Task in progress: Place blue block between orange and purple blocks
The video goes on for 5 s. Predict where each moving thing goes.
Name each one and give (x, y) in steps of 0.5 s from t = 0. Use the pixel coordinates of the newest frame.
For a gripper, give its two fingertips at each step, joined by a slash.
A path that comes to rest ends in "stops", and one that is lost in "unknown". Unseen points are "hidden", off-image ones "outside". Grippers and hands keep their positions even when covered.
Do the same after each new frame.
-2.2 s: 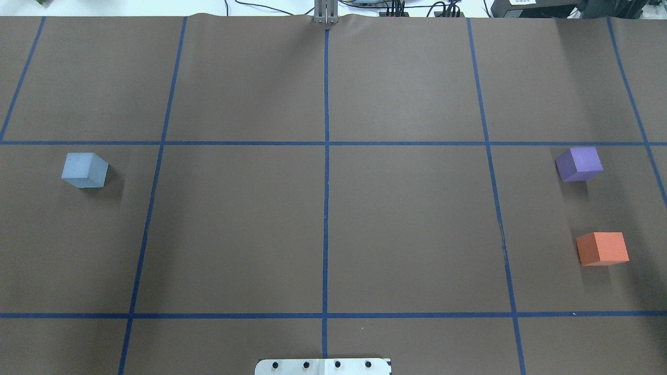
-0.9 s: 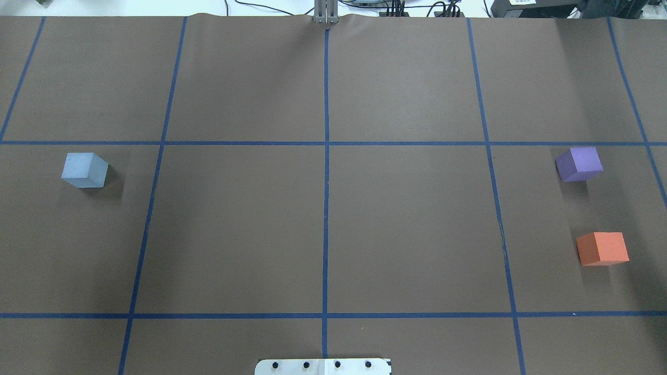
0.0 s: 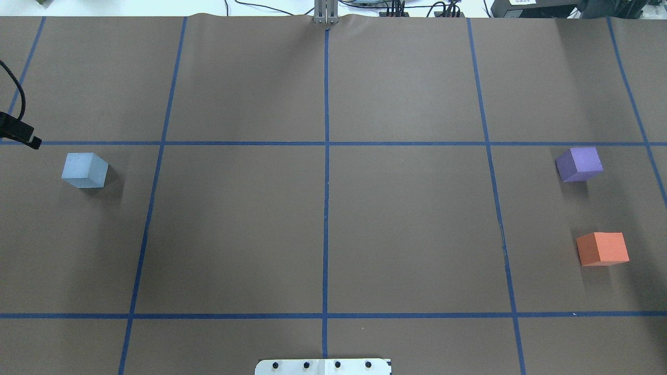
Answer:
light blue block: (85, 170) (85, 170) (87, 170) (89, 171) (89, 170) (89, 171) (97, 171) (113, 162) (153, 160) (227, 173) (300, 186)
robot's left gripper: outside/(37, 145) (43, 150)/(81, 154) (53, 162)/(90, 165) (66, 165)/(102, 167) (70, 165)/(106, 166) (71, 168)/(107, 171) (86, 176)/(119, 185) (100, 176)/(121, 184) (140, 152)/(163, 155) (242, 172)/(265, 172) (308, 197)/(331, 199)

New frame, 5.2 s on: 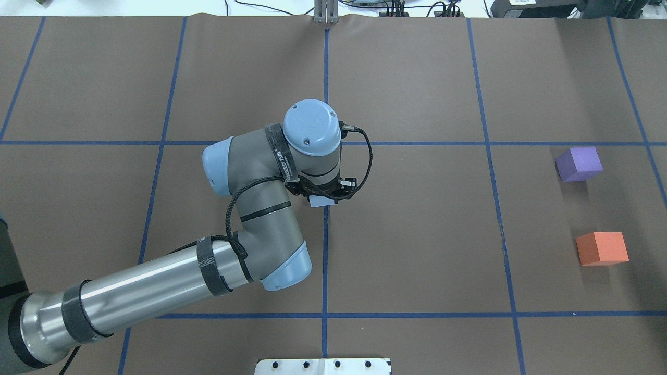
robot's left gripper: (312, 200)/(336, 203) (307, 200)/(342, 205) (288, 166)/(330, 169) (161, 136)/(206, 147) outside/(35, 123) outside outside outside stops
robot's right gripper: outside outside outside (659, 161)/outside (552, 144)/(588, 145) (439, 155)/(479, 158) (341, 186)/(384, 186) (306, 192)/(347, 191) (306, 201)/(346, 199) (309, 208)/(341, 206) (317, 196)/(341, 195)

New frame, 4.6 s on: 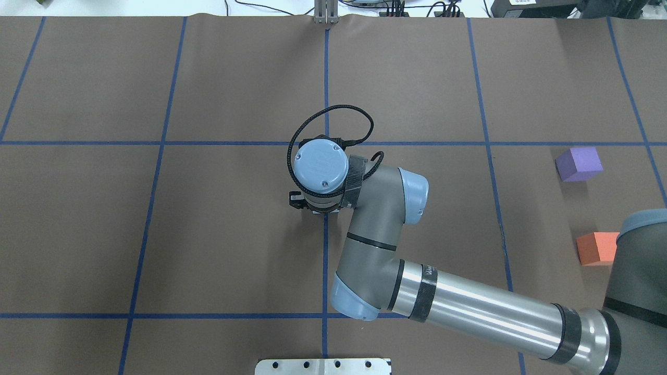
light blue block: (325, 196) (345, 179) (422, 154) (516, 159) (568, 177) (576, 187) (584, 196) (589, 201) stops
robot's right gripper: (311, 208)/(337, 206) (325, 191)/(349, 191) (401, 168)/(428, 166) (495, 171)/(522, 169) (559, 192)/(582, 192) (580, 206)/(603, 206) (580, 207)/(610, 207) (580, 201)/(617, 200) (645, 184)/outside outside outside

